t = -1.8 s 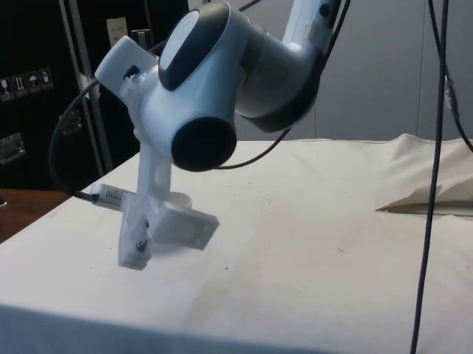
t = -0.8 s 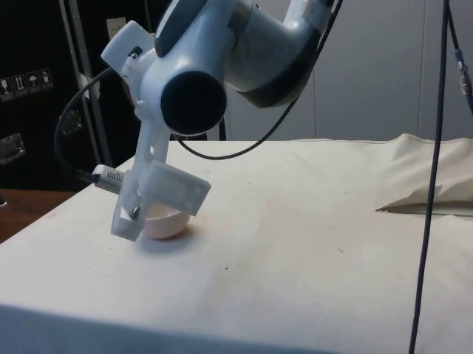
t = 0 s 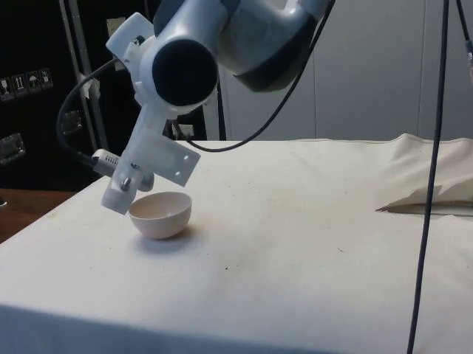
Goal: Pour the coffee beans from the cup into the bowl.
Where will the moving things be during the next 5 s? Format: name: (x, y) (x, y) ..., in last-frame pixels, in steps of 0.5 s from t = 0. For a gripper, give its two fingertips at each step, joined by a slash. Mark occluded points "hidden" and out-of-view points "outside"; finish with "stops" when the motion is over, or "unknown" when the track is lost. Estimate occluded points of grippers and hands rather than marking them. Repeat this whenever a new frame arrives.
brown cup: hidden hidden (174, 104) (184, 109) (193, 115) (203, 120) (212, 129) (220, 136) (227, 141) (233, 144) (235, 152)
black two-finger gripper: (160, 91)/(166, 94) (169, 92)/(174, 95) (178, 97)/(183, 100) (188, 103)/(193, 105) (198, 110)/(203, 111) (208, 117)/(213, 117) (217, 126)/(222, 126) (224, 134)/(229, 133) (230, 139)/(235, 137) (236, 142)/(241, 140) (238, 149)/(243, 147)

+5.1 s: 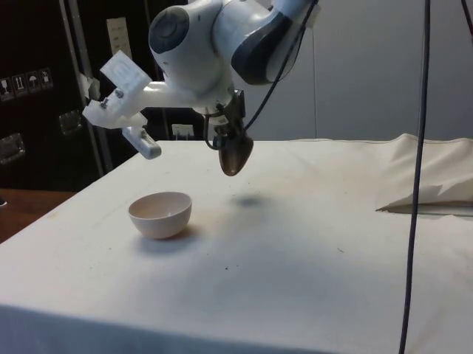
brown cup: (236, 153) (237, 161) (238, 164) (239, 167) (240, 169) (239, 170) (237, 171) (235, 173) (233, 175) stops
black two-finger gripper: (239, 150)/(244, 148) (241, 157)/(246, 155) (242, 159)/(247, 157) (243, 162)/(248, 160) (244, 164)/(249, 162) (243, 165)/(249, 163) (242, 166)/(248, 163) (241, 168)/(247, 166) (239, 170)/(248, 167) (235, 170)/(250, 165) (231, 170)/(252, 163)

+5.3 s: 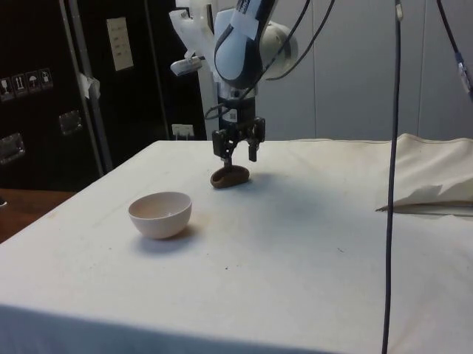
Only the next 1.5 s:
black two-finger gripper: (228, 170)/(253, 161) (223, 157)/(252, 146) (220, 139)/(249, 130) (217, 131)/(247, 122)

